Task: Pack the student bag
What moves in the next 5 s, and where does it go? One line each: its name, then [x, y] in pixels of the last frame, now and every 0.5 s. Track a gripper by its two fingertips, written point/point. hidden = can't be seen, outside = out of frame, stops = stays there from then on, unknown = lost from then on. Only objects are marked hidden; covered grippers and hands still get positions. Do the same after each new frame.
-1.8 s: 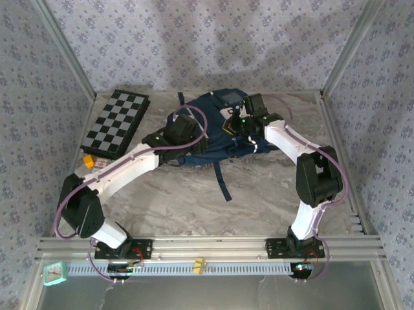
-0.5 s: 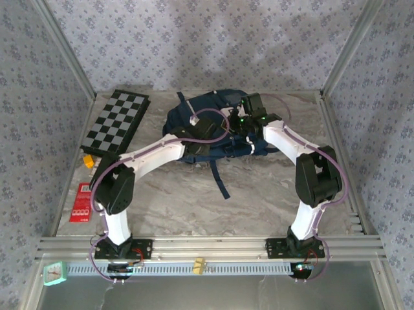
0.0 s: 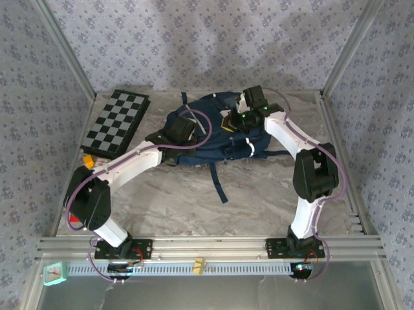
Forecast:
robot's left gripper: [189, 145]/[189, 145] [213, 150]/[213, 150] [213, 153]/[214, 153] [195, 156]/[195, 156] [199, 159]/[199, 159] [197, 157]/[197, 157] [181, 150]/[187, 151] [111, 161]/[132, 149] [84, 197]/[99, 177] [90, 213]/[99, 191] [84, 216]/[88, 192]
robot's right gripper: [224, 126]/[224, 126] [222, 117]/[230, 121] [219, 137]/[223, 141] [236, 139]/[236, 139] [237, 137]/[246, 145] [244, 143]/[244, 144] [242, 140]/[246, 144] [211, 154]/[226, 158] [195, 168]/[212, 169] stops

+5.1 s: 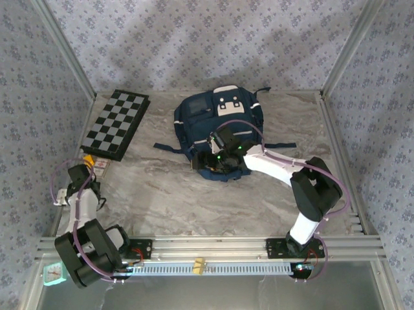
red flat package: hidden [81, 200] [93, 197] [96, 195] [109, 191] [140, 185] [159, 182] stops
small pink patterned box: [100, 167] [100, 167] hidden [102, 167] hidden [109, 163] stops
robot's left gripper: [85, 216]/[88, 193] [95, 212]/[96, 194] [103, 194]/[110, 176] [93, 214]/[104, 193] [108, 202]/[118, 188] [142, 195]/[156, 185] [146, 186]/[162, 174] [141, 189]/[147, 184] [145, 188]/[146, 187] stops
robot's right gripper: [195, 166]/[211, 168] [194, 163]/[210, 166] [195, 162]/[211, 164] [190, 165]/[206, 167] [190, 165]/[206, 167] [195, 165]/[211, 168] [193, 173]/[209, 174] [166, 178]/[180, 177] [161, 182]/[175, 181] [155, 182]/[169, 181] [160, 182]/[174, 182]

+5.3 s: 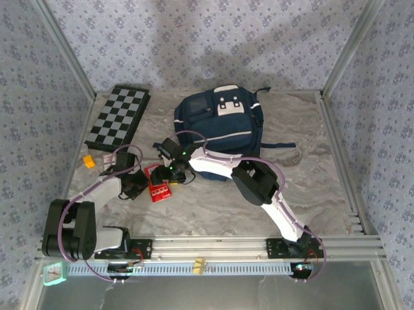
red flat package: [157, 183] [156, 182] [155, 181] [165, 163] [186, 139] [250, 132] [261, 138] [265, 143] [253, 145] [239, 139] [232, 137]
robot's left gripper: [147, 188]/[147, 187] [147, 187]/[147, 187] [148, 187]/[148, 187] [151, 187]/[152, 186] [155, 161]/[165, 157] [200, 144]/[212, 155] [210, 137]/[218, 149] [212, 130]/[213, 131] [225, 130]/[226, 130] stops
robot's right gripper: [155, 184]/[170, 183] [152, 183]/[165, 183] [154, 183]/[161, 183] [161, 181]/[161, 181] [192, 144]/[192, 145] [253, 137]/[253, 137] [269, 146]/[270, 146] [270, 147]/[270, 147] [252, 149]/[252, 149] [241, 140]/[241, 140] [226, 136]/[230, 141]

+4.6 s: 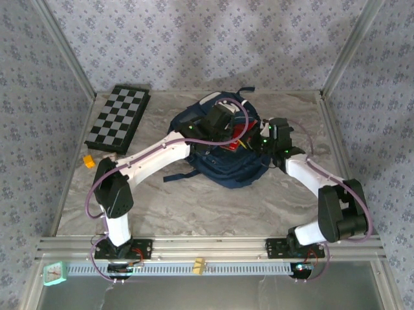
red flat package: [237, 136] [230, 138] [230, 138] [227, 138] hidden hidden hidden hidden hidden hidden hidden
robot's left gripper: [225, 131]/[226, 131] [222, 129]/[222, 129] [222, 129]/[222, 130] [221, 130]/[222, 130] [190, 136]/[205, 133] [171, 141]/[182, 135] [176, 143]/[184, 138] [177, 148]/[185, 142] [181, 150]/[190, 144] [194, 158]/[203, 151] [190, 154]/[193, 150]
robot's right gripper: [239, 137]/[239, 137] [228, 136]/[233, 142] [243, 140]/[246, 143] [230, 138]/[233, 140] [253, 150]/[260, 154] [217, 161]/[235, 164] [199, 165]/[211, 169] [212, 163]/[220, 166] [222, 165]/[227, 166] [222, 166]/[226, 167] [229, 168]/[229, 168]

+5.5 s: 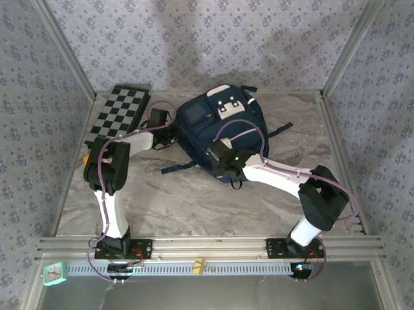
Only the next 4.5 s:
navy blue backpack: [223, 132] [222, 133] [221, 133] [216, 137] [208, 140] [202, 139] [197, 138] stops
robot's left gripper: [178, 136]/[181, 133] [198, 157]/[204, 149] [208, 153]/[212, 148] [202, 149]/[203, 149] [169, 143]/[169, 143] [163, 143]/[163, 143] [164, 140]/[164, 141] [168, 139]/[168, 139] [154, 134]/[171, 138] [111, 155]/[134, 150]
robot's right gripper: [224, 165]/[224, 165] [221, 166]/[221, 166] [220, 166]/[220, 166] [226, 164]/[226, 164] [216, 171]/[216, 171] [221, 161]/[221, 161] [224, 150]/[225, 150] [229, 144]/[229, 144] [244, 135]/[265, 131] [294, 154]/[317, 161]

